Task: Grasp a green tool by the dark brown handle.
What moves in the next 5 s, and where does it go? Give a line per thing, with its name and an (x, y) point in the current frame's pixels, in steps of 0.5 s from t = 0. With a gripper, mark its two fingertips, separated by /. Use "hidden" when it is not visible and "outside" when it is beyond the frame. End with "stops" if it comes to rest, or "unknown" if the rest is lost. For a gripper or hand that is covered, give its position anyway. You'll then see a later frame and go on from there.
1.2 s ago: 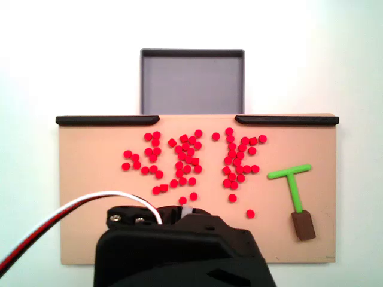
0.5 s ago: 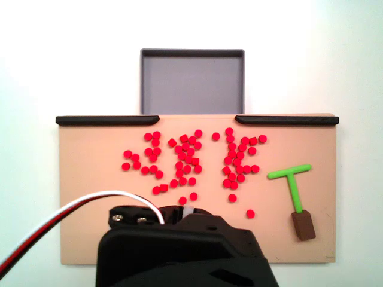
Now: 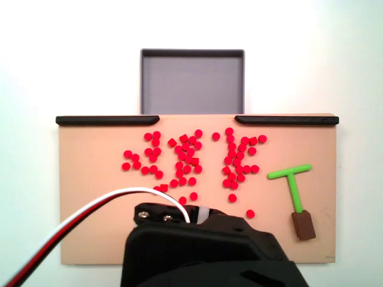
black robot gripper: (198, 210)/(208, 212) (203, 211)/(212, 212) (238, 215)/(247, 215) (270, 219)/(279, 219) (293, 225)/(304, 224) (295, 238)/(315, 234) (294, 237)/(318, 232) (290, 231)/(323, 226) (287, 231)/(321, 225) (283, 229)/(317, 224) (286, 229)/(315, 224)

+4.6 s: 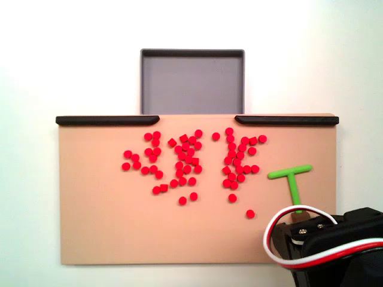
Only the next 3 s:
green tool with brown handle: (296, 202) (297, 202) (295, 204) (271, 211) (217, 208) (202, 208) (202, 208)
black robot gripper: (282, 229)/(316, 224) (287, 228)/(314, 224) (289, 230)/(311, 227) (262, 239)/(284, 238) (206, 237)/(227, 239) (191, 236)/(211, 236) (191, 236)/(211, 236)

